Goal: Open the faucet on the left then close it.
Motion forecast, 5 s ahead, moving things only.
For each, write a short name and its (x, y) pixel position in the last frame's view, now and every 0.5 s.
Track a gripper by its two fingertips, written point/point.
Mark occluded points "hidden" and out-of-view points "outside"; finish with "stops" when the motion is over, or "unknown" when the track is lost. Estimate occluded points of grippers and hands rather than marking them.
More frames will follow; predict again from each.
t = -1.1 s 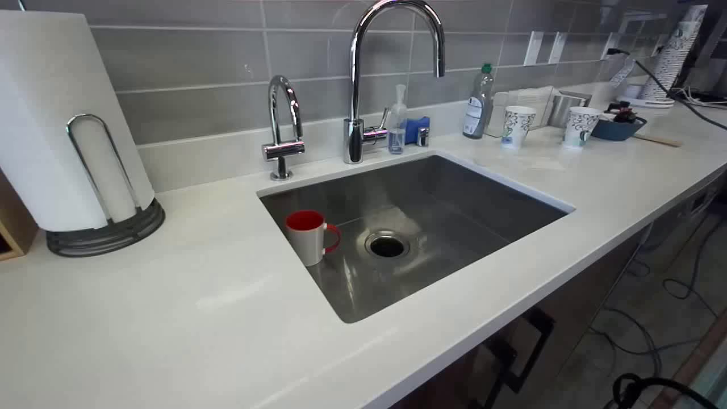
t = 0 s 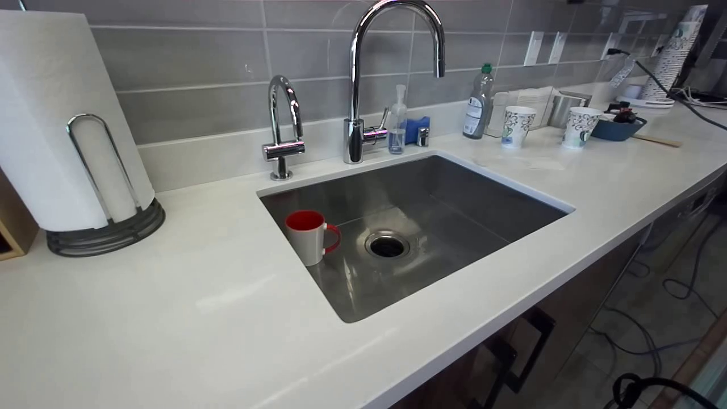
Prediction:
gripper: (576, 2)/outside (446, 42)/(448, 47) (392, 67)/(400, 75) (388, 64)/(396, 75) (366, 71)/(375, 94) (336, 78)/(342, 107) (326, 95)/(328, 109) (325, 103)/(326, 108) (312, 116)/(312, 116) (302, 117)/(302, 117) (298, 113)/(298, 113)

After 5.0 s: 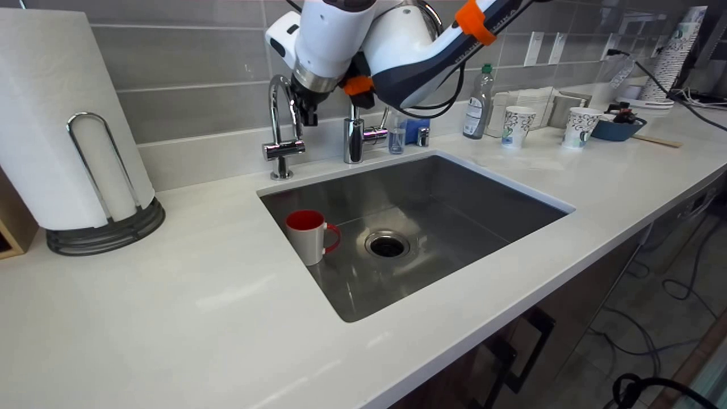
gripper: (298, 113)/(298, 113) (296, 110)/(296, 110) (297, 111)/(297, 112) (295, 111)/(295, 112) (294, 112)/(294, 112) (293, 112)/(293, 113) (292, 124)/(292, 124) (295, 118)/(295, 119) (306, 105)/(307, 105) (343, 95)/(343, 96) (390, 45)/(382, 57)

